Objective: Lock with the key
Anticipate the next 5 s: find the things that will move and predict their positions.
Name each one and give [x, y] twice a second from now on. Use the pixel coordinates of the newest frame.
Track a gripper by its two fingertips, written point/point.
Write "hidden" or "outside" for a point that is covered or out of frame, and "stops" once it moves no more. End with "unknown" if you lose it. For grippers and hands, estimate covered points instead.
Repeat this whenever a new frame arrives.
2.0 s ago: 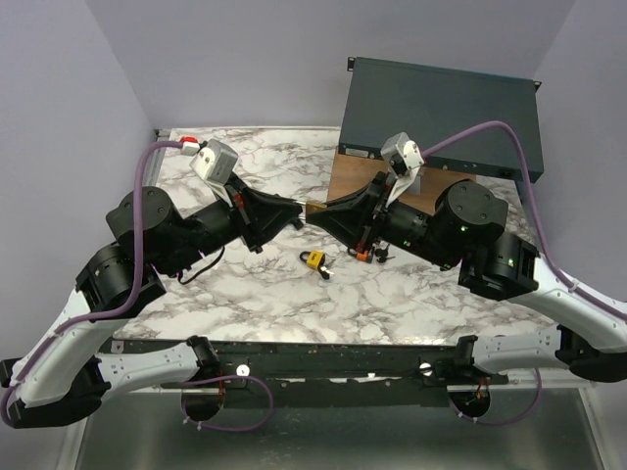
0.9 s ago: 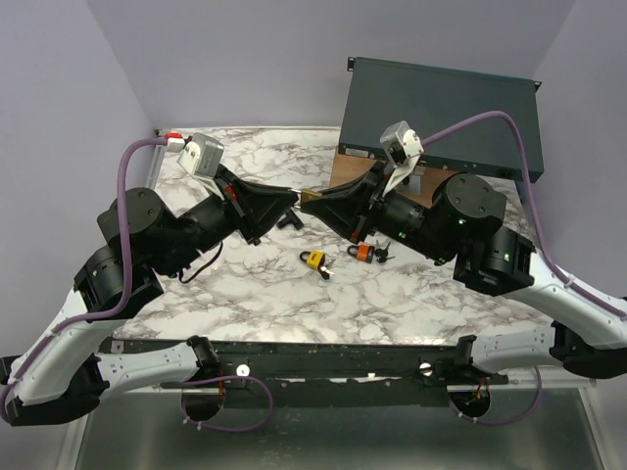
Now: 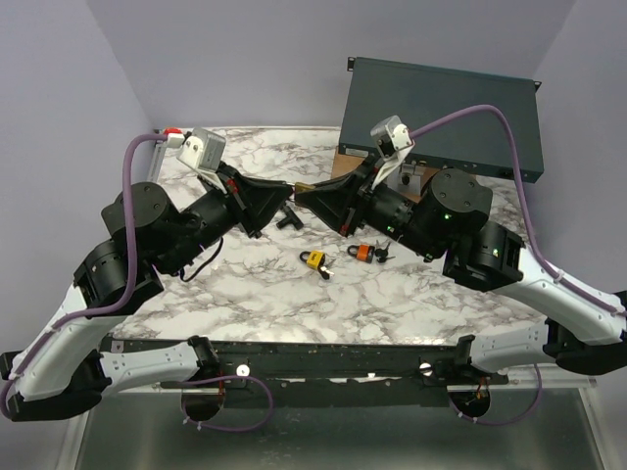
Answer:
brass padlock: [301, 190] [298, 191] [290, 208] [296, 231] [300, 253] [301, 265] stops
small silver key: hidden hidden hidden hidden [321, 254] [323, 268] [324, 273] [324, 273] [326, 272] stops
robot's left gripper: [302, 194]/[302, 194] [304, 191]/[304, 191] [288, 215]/[288, 215] [293, 237]/[293, 237] [286, 253]/[286, 253] [289, 266]/[289, 266] stops
robot's right gripper: [292, 194]/[294, 192] [291, 191]/[293, 189] [281, 212]/[287, 206] [283, 237]/[302, 211] [317, 277]/[321, 235] [325, 292]/[321, 260] [320, 284]/[318, 268] [316, 279]/[315, 272] [318, 278]/[317, 272] [319, 274]/[318, 268] [333, 273]/[333, 267]

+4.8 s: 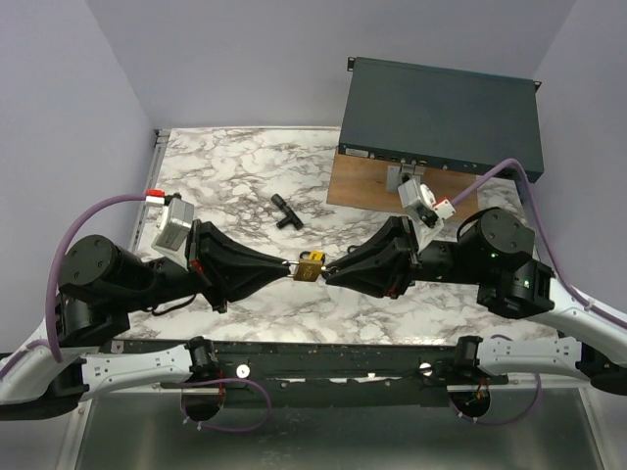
brass padlock: [303, 270] [299, 268] [297, 257] [296, 235] [318, 268] [355, 298] stops
small silver key: [328, 270] [331, 273] hidden hidden hidden hidden hidden hidden hidden [370, 298] [370, 298]
robot's left gripper: [293, 267]/[293, 267] [287, 266]/[287, 266] [284, 257]/[284, 257] [288, 235]/[288, 235] [312, 262]/[312, 262] [350, 292]/[350, 292] [348, 292]/[353, 291] [335, 284]/[352, 281] [322, 266]/[346, 266] [299, 249]/[327, 250] [266, 218]/[297, 222]
robot's right gripper: [326, 273]/[326, 267] [336, 274]/[336, 268] [330, 272]/[330, 267] [304, 261]/[307, 257] [335, 252]/[339, 251] [363, 269]/[367, 270] [369, 280]/[373, 281] [367, 289]/[371, 290] [361, 294]/[375, 296] [345, 273]/[376, 278] [334, 223]/[366, 224]

